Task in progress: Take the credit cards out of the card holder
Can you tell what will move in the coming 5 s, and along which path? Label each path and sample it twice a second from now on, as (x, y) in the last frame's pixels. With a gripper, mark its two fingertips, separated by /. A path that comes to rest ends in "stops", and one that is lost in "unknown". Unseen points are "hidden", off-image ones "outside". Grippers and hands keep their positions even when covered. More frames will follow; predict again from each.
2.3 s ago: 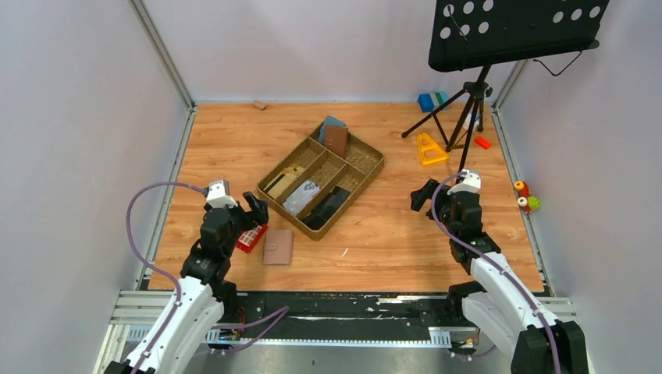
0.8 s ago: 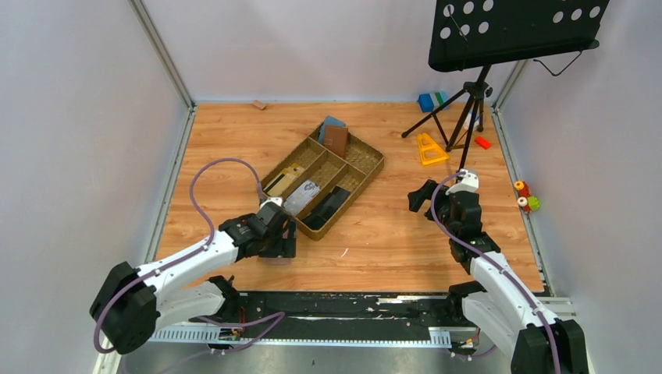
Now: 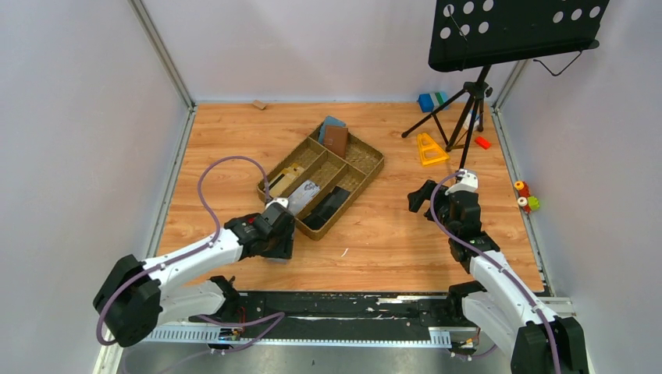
pink card holder: (278, 247) (317, 233) (357, 232) (369, 234) (368, 235) (368, 235) (368, 235) (364, 233) stops
robot's left gripper: (270, 251)/(289, 253) (301, 236)/(317, 238) (350, 233)/(368, 241) (352, 214)/(372, 226) (352, 215)/(365, 226) (363, 223)/(372, 232) (369, 226)/(369, 226) (365, 225)/(365, 225) (361, 224)/(361, 224) (360, 224)/(360, 224) (347, 212)/(351, 215)
robot's right gripper: (410, 194)/(436, 202) (408, 195)/(433, 202) (413, 196)/(440, 208) (394, 219)/(414, 230) (389, 229)/(402, 240) (386, 233)/(397, 244) (378, 237)/(388, 247) (374, 234)/(384, 244) (370, 233)/(371, 234) stops

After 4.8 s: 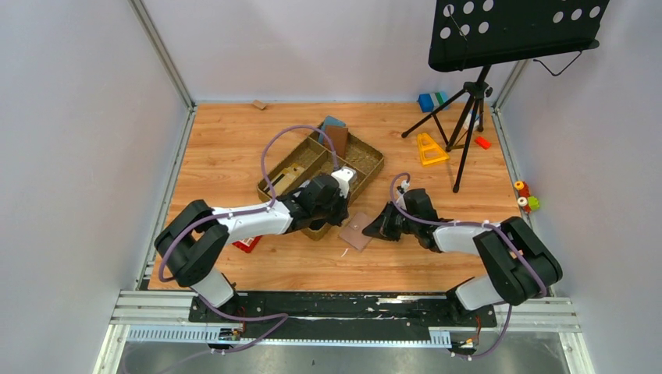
robot's left gripper: (348, 215)/(348, 215) (353, 219)/(361, 226) (359, 221)/(360, 222) (349, 215)/(349, 215) (350, 217)/(350, 217) (351, 218)/(351, 218) (341, 210)/(341, 210) (341, 214)/(350, 219) stops
robot's right gripper: (364, 230)/(364, 230) (369, 232)/(370, 233) (368, 232)/(369, 233) (370, 237)/(371, 237) (364, 226)/(367, 228) (353, 224)/(353, 225) (352, 223)/(353, 224) (354, 224)/(355, 224) (358, 223)/(359, 223) (365, 219)/(366, 219) (358, 224)/(359, 224)

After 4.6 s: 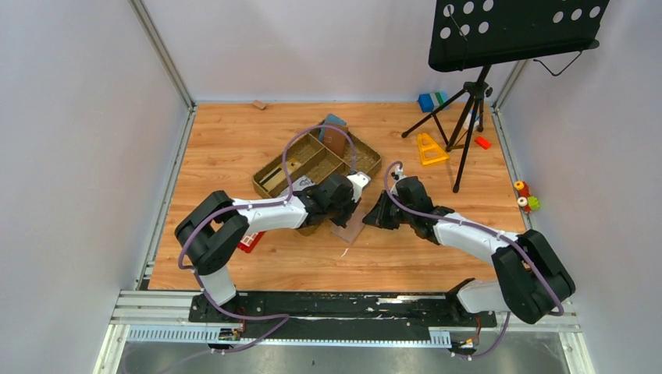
pink card holder: (350, 225) (348, 225) (346, 224) (345, 224) (344, 224) (341, 223) (341, 225) stops
robot's left gripper: (350, 217)/(350, 217) (350, 221)/(350, 221) (337, 213)/(337, 213) (333, 212)/(333, 212) (327, 214)/(332, 216) (328, 217)/(328, 217) (332, 212)/(332, 212) (332, 209)/(332, 209) (328, 208)/(328, 208) (332, 209)/(332, 209) (334, 211)/(334, 211)
robot's right gripper: (363, 220)/(364, 220) (357, 223)/(357, 224) (353, 221)/(354, 221) (354, 224)/(365, 227) (346, 226)/(360, 228) (343, 225)/(355, 228) (355, 229)/(367, 232) (359, 230)/(374, 233) (350, 235)/(367, 238) stops

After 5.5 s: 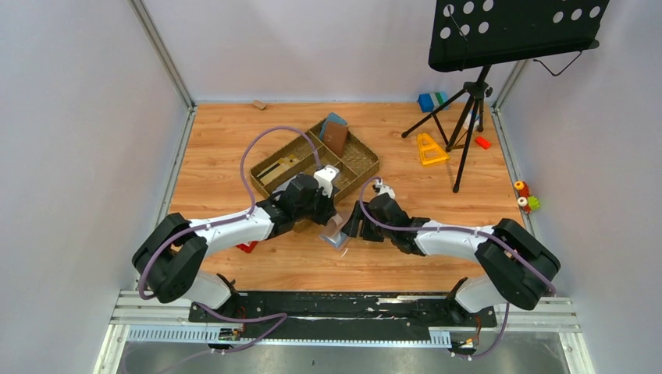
robot's left gripper: (335, 212)/(335, 212) (333, 210)/(343, 217) (323, 217)/(338, 227) (322, 215)/(338, 224) (321, 217)/(336, 227) (315, 219)/(330, 230) (315, 221)/(329, 230) (325, 225)/(325, 225) (332, 232)/(332, 232) (326, 234)/(333, 238) (334, 232)/(334, 232)
robot's right gripper: (343, 229)/(359, 232) (339, 226)/(357, 230) (335, 226)/(354, 229) (335, 224)/(354, 225) (334, 226)/(354, 227) (337, 219)/(355, 221) (333, 217)/(350, 219) (341, 219)/(359, 221) (352, 233)/(370, 239) (347, 230)/(361, 237) (349, 231)/(362, 237)

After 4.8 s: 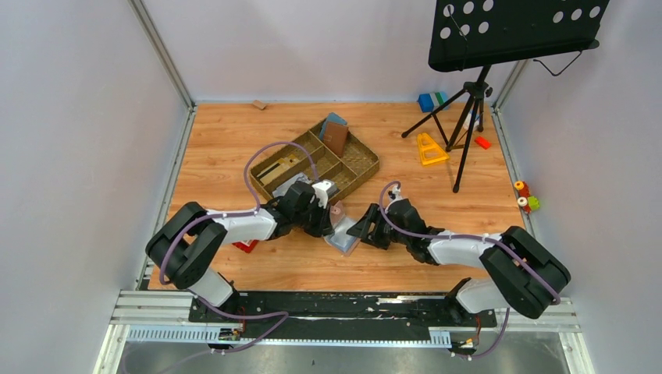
pink card holder: (342, 231) (338, 229) (335, 223) (332, 219) (333, 218) (333, 219) (333, 217) (334, 218) (335, 219) (339, 224) (348, 238)
robot's right gripper: (348, 231)/(360, 238) (353, 228)/(365, 236) (350, 231)/(361, 238) (352, 228)/(364, 233) (354, 226)/(366, 231) (352, 227)/(365, 231) (353, 228)/(367, 232) (350, 230)/(363, 232) (344, 229)/(355, 228) (338, 232)/(347, 229) (343, 229)/(354, 230)

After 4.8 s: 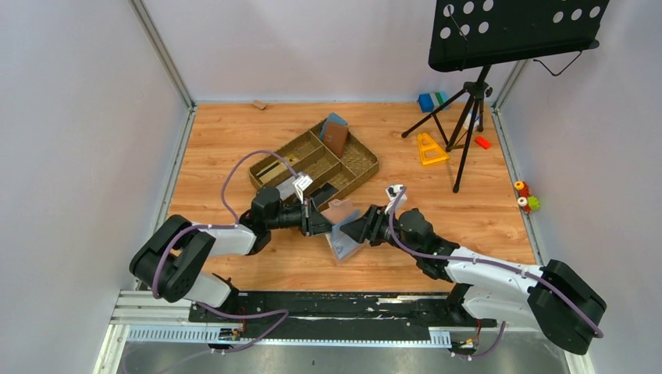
pink card holder: (342, 229) (356, 249) stops
robot's left gripper: (338, 228)/(338, 229) (339, 238)/(343, 239) (339, 238)/(344, 240) (344, 239)/(348, 242) (343, 243)/(348, 247) (343, 240)/(349, 245) (344, 240)/(350, 245) (345, 241)/(350, 245) (343, 243)/(348, 248) stops
robot's right gripper: (342, 227)/(352, 227) (344, 233)/(355, 235) (350, 233)/(358, 235) (353, 234)/(359, 236) (358, 237)/(365, 239) (366, 237)/(380, 241) (359, 243)/(373, 246) (361, 235)/(374, 238) (361, 242)/(377, 246) stops

